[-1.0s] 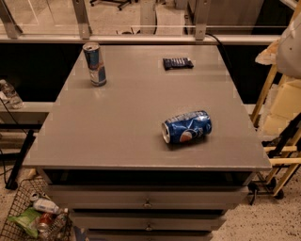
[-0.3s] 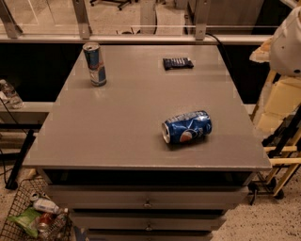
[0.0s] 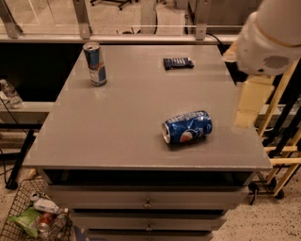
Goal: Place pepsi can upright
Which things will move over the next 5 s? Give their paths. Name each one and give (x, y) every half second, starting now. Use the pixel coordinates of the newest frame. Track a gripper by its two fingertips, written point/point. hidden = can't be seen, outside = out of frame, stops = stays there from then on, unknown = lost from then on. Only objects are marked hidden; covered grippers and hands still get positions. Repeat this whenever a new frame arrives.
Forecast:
blue Pepsi can: (187, 127) (187, 127) (187, 127) (187, 127) (187, 127) (187, 127) (187, 127) (186, 127) (186, 125) (186, 118) (185, 113)
robot gripper with yellow fingers: (239, 131)/(225, 58) (216, 128)/(197, 61) (217, 128)/(198, 62) (210, 143)/(189, 74) (201, 155)/(172, 92) (196, 158)/(161, 102) (195, 155)/(162, 105) (192, 150)/(167, 110) (188, 142)/(172, 117) (186, 135)/(171, 108) (183, 129)/(172, 102)

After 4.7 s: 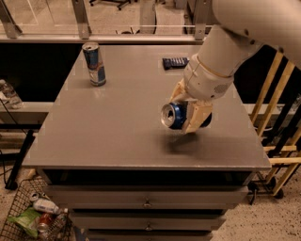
blue Pepsi can: (186, 115) (185, 112) (184, 110) (186, 105) (190, 100) (192, 97) (192, 97) (192, 98) (191, 99) (189, 100) (187, 100)
robot gripper with yellow fingers: (185, 132)/(171, 105) (182, 128)/(172, 101) (179, 123)/(174, 96) (178, 116)/(179, 91) (182, 108)/(186, 86) (183, 104)/(189, 83) (183, 104)/(190, 85) (183, 104)/(192, 87) (181, 105)/(191, 88) (179, 105)/(190, 89) (178, 105)/(189, 89)

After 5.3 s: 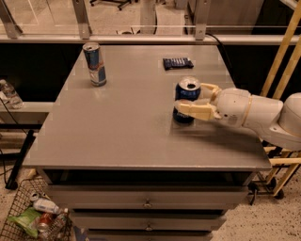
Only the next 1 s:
robot gripper with yellow fingers: (177, 105)/(188, 88) (175, 108)/(188, 86) (173, 118)/(190, 79)

